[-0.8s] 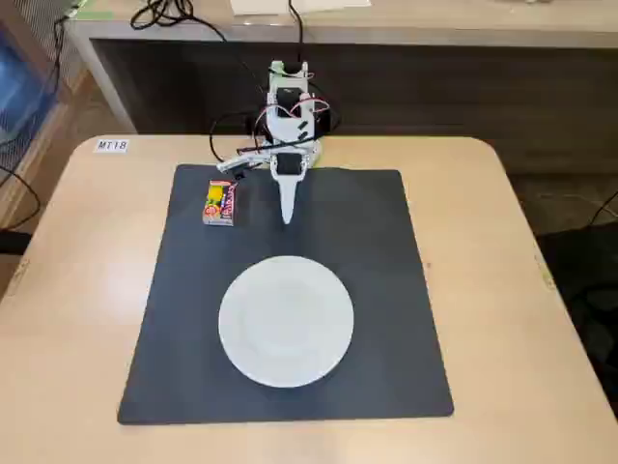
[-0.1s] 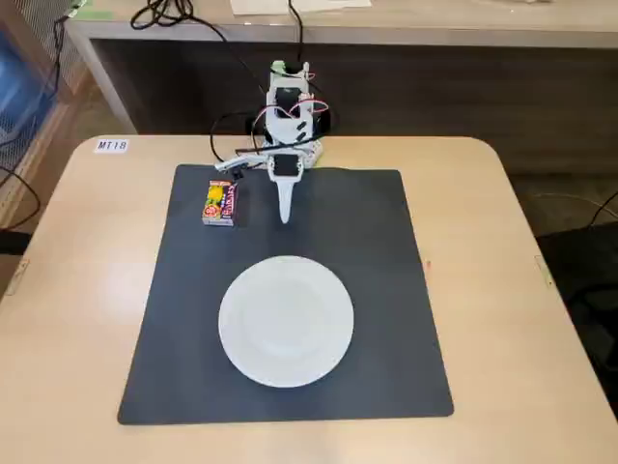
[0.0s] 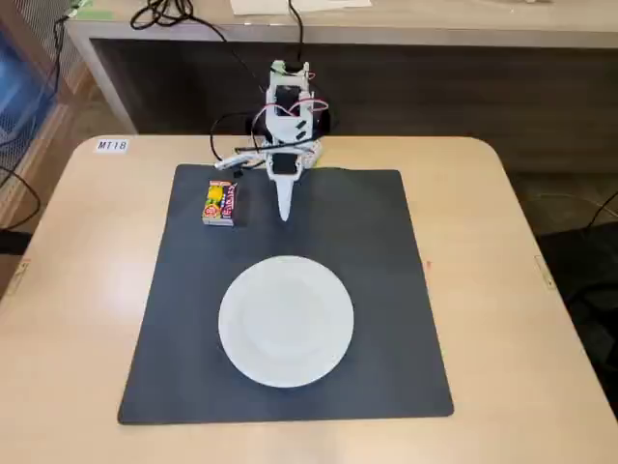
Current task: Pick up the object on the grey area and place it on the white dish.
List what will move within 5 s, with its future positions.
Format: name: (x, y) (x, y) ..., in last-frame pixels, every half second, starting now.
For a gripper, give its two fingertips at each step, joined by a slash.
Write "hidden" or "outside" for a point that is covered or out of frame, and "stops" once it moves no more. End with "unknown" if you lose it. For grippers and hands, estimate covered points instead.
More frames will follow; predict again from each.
colorful candy box: (220, 203) (220, 203) (220, 203) (220, 203) (220, 203) (220, 203) (220, 204) (223, 210) (243, 243) (264, 276) (284, 300)
white robot gripper: (284, 219)/(284, 217) (267, 208)/(269, 206) (243, 189)/(248, 188) (219, 184)/(240, 184) (195, 194)/(238, 192) (195, 199)/(237, 198) (200, 202)/(236, 202) (208, 211)/(239, 212) (226, 246)/(260, 244) (244, 280)/(282, 277) (267, 295)/(302, 295)

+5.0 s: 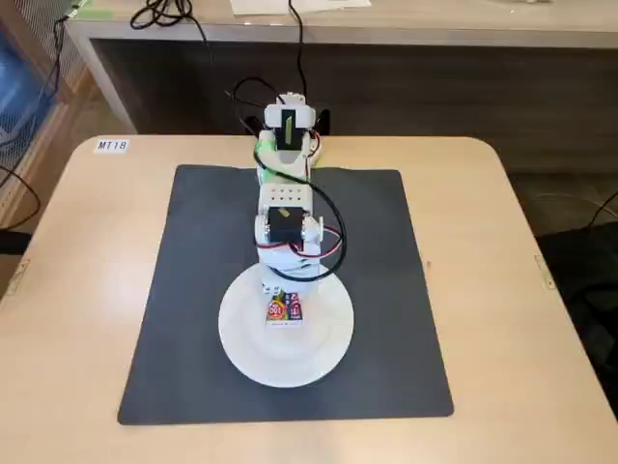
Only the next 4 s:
white robot gripper: (267, 295)/(302, 295) (283, 298)/(304, 295) (301, 289)/(309, 283) (304, 212)/(305, 209) (292, 165)/(292, 163) (292, 214)/(292, 211) (292, 218)/(292, 216) stops

